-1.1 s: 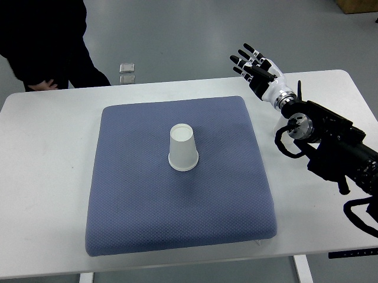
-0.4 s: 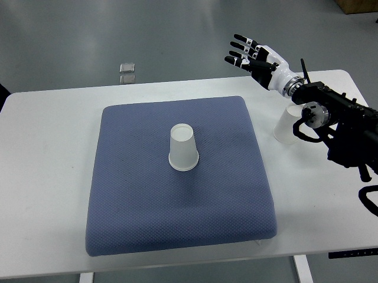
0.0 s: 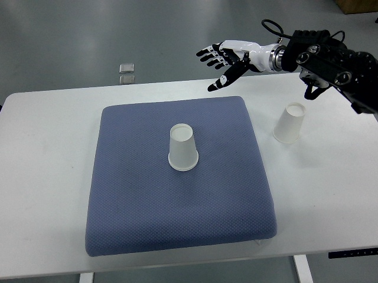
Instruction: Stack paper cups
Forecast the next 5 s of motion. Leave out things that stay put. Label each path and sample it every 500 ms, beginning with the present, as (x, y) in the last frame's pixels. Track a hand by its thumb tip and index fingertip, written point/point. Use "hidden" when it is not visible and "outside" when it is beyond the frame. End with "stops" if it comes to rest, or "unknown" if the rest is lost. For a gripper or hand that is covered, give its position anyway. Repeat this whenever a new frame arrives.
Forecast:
white paper cup: (289, 124) (289, 124) (289, 124) (289, 124) (289, 124) (289, 124) (289, 124) (294, 98) (304, 36) (295, 7) (230, 45)
five-fingered robot hand: (209, 90)/(197, 55) (256, 63)/(222, 39) (282, 42)/(245, 14) (297, 85)/(267, 61) (297, 113)/(276, 89) (296, 122)/(277, 97) (294, 128)/(277, 105) (296, 101)/(282, 83) (306, 32)/(293, 20) (298, 6)/(283, 4) (231, 42)/(214, 32)

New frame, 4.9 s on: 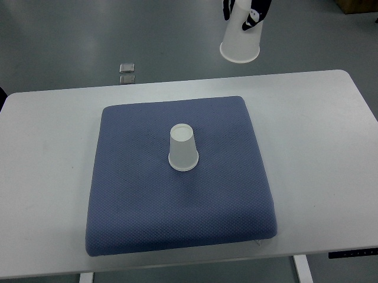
white paper cup: (243, 32) (181, 93) (168, 107) (173, 113) (180, 118) (182, 121) (183, 126) (183, 131) (183, 140) (183, 145) (183, 145)
five-fingered robot hand: (244, 29)/(227, 19) (180, 92)/(162, 86) (167, 107)/(150, 100) (172, 114)/(156, 107) (178, 119)/(163, 112) (181, 123)/(165, 115) (184, 127)/(166, 117) (187, 131)/(168, 117) (182, 126)/(160, 108) (194, 91)/(178, 67) (221, 48)/(221, 24)

